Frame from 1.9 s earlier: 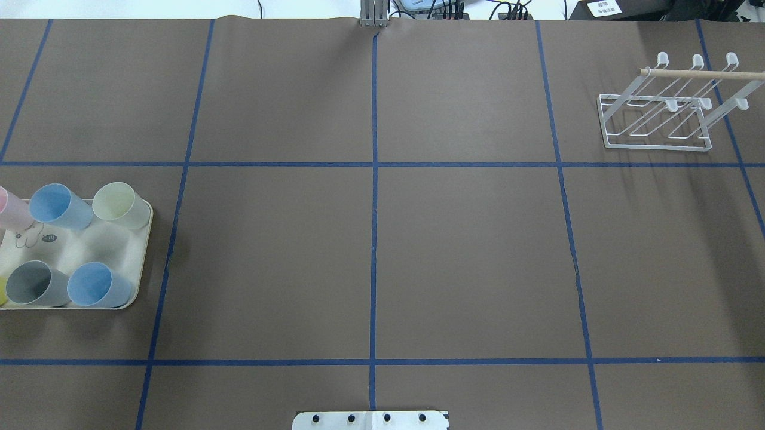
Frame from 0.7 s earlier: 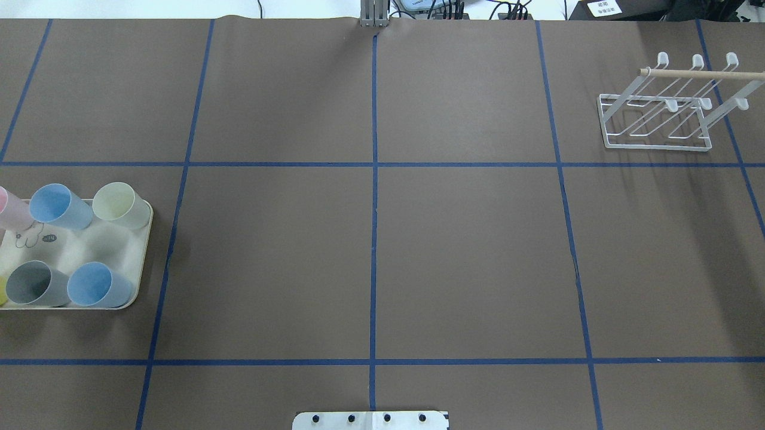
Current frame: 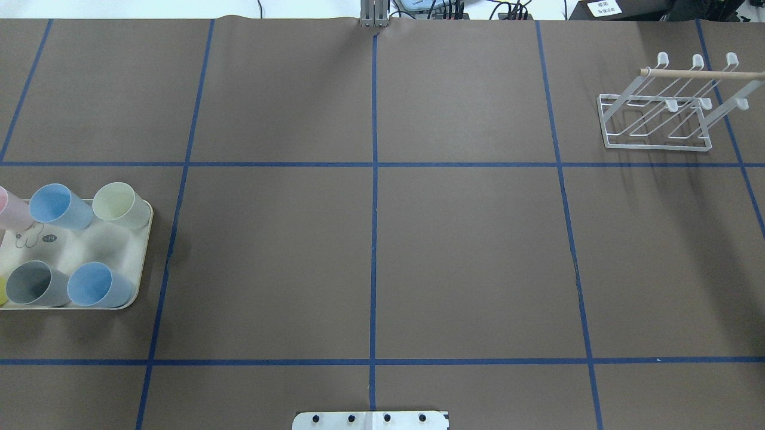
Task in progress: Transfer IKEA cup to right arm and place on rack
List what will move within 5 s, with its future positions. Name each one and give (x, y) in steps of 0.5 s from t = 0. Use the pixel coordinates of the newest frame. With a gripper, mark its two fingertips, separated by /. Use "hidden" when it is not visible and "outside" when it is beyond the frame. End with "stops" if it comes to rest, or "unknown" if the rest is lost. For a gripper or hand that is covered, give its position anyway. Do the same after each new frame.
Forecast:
robot's right gripper: outside outside outside outside outside outside outside outside outside outside (764, 122)/outside

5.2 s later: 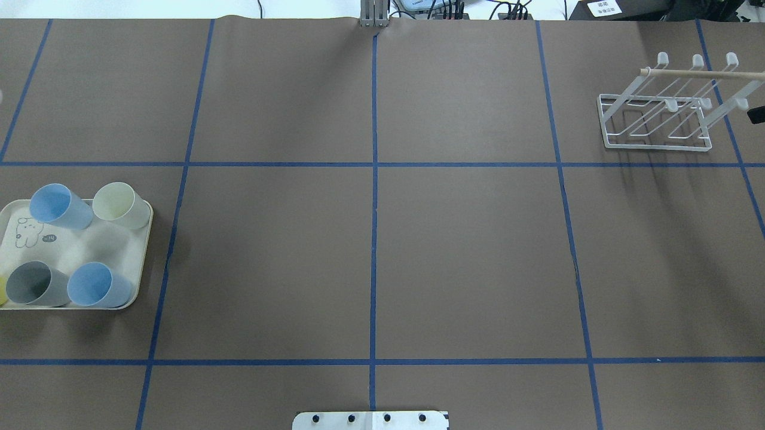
pink cup: hidden (102, 54) (233, 65) (316, 90) (398, 114) (403, 119) (409, 128) (408, 130) (406, 132) (404, 136) (403, 142)
robot's left gripper: outside (44, 52)/(45, 51) (242, 86)/(242, 85) (336, 119)/(337, 118) (361, 130)/(362, 129) (368, 134)/(369, 133) (372, 143)/(373, 142) (373, 146)/(374, 145) stops
robot's right gripper: (751, 115)/outside (708, 102)/(733, 68) (594, 103)/(618, 63) (489, 120)/(515, 75) (423, 155)/(448, 105) (407, 175)/(430, 121) (403, 180)/(426, 124) (400, 183)/(421, 126) (397, 188)/(418, 130) (396, 188)/(416, 133) (398, 182)/(413, 141)

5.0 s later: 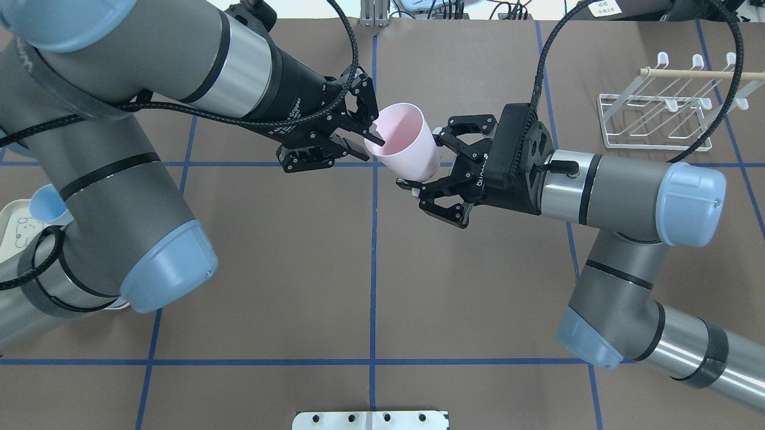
pink cup: (403, 142) (435, 132) (531, 69) (646, 26) (716, 10) hidden hidden (715, 50) (712, 55) (706, 64) (700, 72)
robot's left gripper: (367, 150)/(376, 141) (316, 158)/(363, 115) (205, 165)/(253, 140) (65, 159)/(115, 152) outside/(35, 156) outside/(30, 158) outside/(31, 158) stops
robot's right gripper: (399, 182)/(413, 141) (429, 173)/(443, 135) (533, 107)/(549, 74) (657, 56)/(670, 17) (752, 18)/outside outside outside outside (764, 33)/(744, 7) (756, 40)/(734, 15) (751, 44)/(729, 19)

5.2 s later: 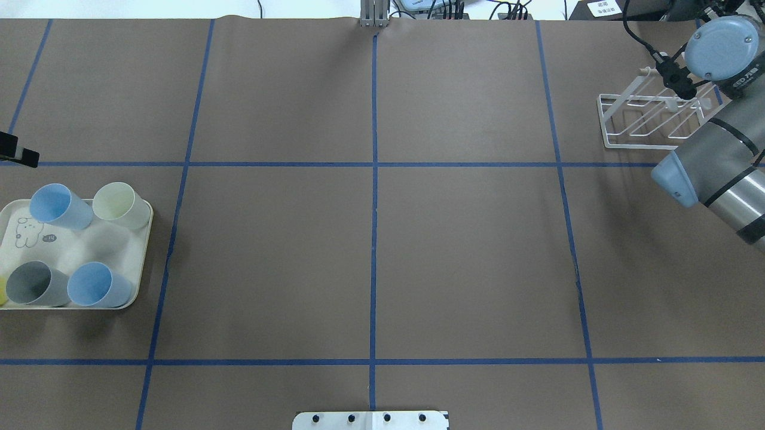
robot's left gripper: outside/(34, 161) outside/(35, 160) outside/(36, 160) outside/(36, 159) outside/(33, 160) outside/(28, 155) (2, 172)/(55, 177) (30, 182)/(79, 189) (72, 185)/(116, 194) (90, 187)/(121, 195) (95, 191)/(117, 197)
robot's right gripper: (749, 45)/(727, 21) (744, 49)/(722, 25) (741, 52)/(716, 26) (743, 55)/(711, 20) (733, 33)/outside (677, 63)/(688, 9) (614, 73)/(652, 32) (551, 97)/(595, 69) (534, 102)/(578, 75) stops

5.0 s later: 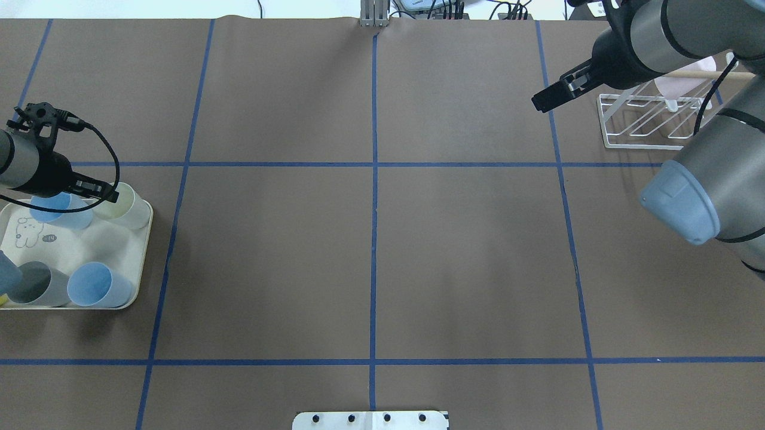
cream white cup: (121, 205) (130, 202) (145, 160) (160, 119) (198, 106) (256, 117) (314, 128) (333, 133) (334, 136) (337, 140) (341, 143)
robot's left gripper: (95, 191)/(117, 197) (109, 200)/(110, 201) (80, 170)/(82, 171) (106, 130)/(107, 130) (194, 105)/(195, 104) (273, 126)/(274, 124) (300, 143)/(301, 141) (304, 148)/(305, 147) (305, 148)/(306, 147) (310, 151)/(311, 150) (311, 151)/(312, 149)
robot's right gripper: (536, 104)/(580, 77) (535, 104)/(579, 77) (528, 102)/(571, 73) (484, 104)/(520, 71) (425, 118)/(458, 78) (383, 153)/(407, 101) (354, 191)/(372, 132) (347, 198)/(364, 137) (345, 199)/(361, 137) (342, 202)/(358, 139) (344, 196)/(358, 141)

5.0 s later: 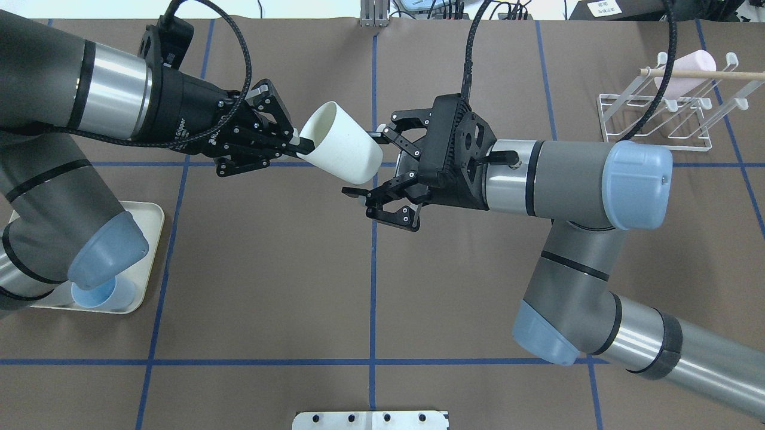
cream white cup: (341, 143) (342, 145) (376, 120) hidden hidden hidden hidden hidden (757, 19) (749, 33) (744, 43)
robot's left gripper: (311, 150)/(312, 149) (298, 156)/(318, 130) (240, 142)/(273, 97) (140, 142)/(175, 117) (32, 145)/(70, 142) outside/(21, 150) outside/(16, 154) stops
robot's right gripper: (345, 195)/(359, 141) (348, 191)/(360, 147) (385, 162)/(398, 121) (502, 70)/(517, 30) (633, 8)/outside outside outside outside outside outside outside

